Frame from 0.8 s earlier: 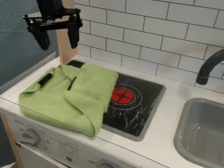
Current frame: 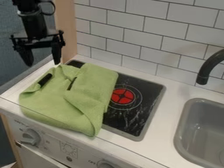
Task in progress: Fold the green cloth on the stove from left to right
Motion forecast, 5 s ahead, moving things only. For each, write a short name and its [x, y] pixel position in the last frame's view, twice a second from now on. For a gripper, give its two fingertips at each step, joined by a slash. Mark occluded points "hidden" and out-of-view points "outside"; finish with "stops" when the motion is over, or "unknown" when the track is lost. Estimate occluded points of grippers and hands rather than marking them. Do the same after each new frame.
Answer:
green cloth: [71, 98] [71, 98] [71, 98] [71, 98] [72, 98] [72, 97] [72, 92] [83, 99] [84, 101] stops
black robot gripper: [30, 66]/[57, 64] [25, 79]/[51, 78] [23, 89]/[49, 88] [29, 87]/[43, 88] [35, 85]/[41, 85] [38, 78]/[44, 78] [41, 57]/[47, 56] [81, 71]/[87, 70] [93, 86]/[99, 86] [94, 89]/[107, 89] [87, 84]/[112, 83]

